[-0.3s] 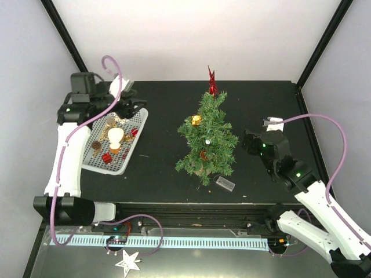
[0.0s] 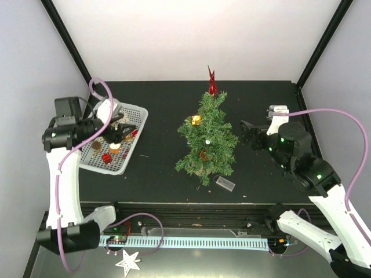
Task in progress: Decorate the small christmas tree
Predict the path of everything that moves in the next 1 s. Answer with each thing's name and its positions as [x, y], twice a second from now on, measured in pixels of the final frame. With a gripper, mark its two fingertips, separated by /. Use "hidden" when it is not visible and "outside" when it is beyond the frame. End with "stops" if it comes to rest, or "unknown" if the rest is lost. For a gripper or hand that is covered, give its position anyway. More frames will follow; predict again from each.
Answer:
left gripper: [136, 126]/[123, 115] [140, 146]/[127, 132] [143, 174]/[130, 154]
right gripper: [241, 138]/[241, 121] [246, 147]/[269, 137] [282, 181]/[300, 160]

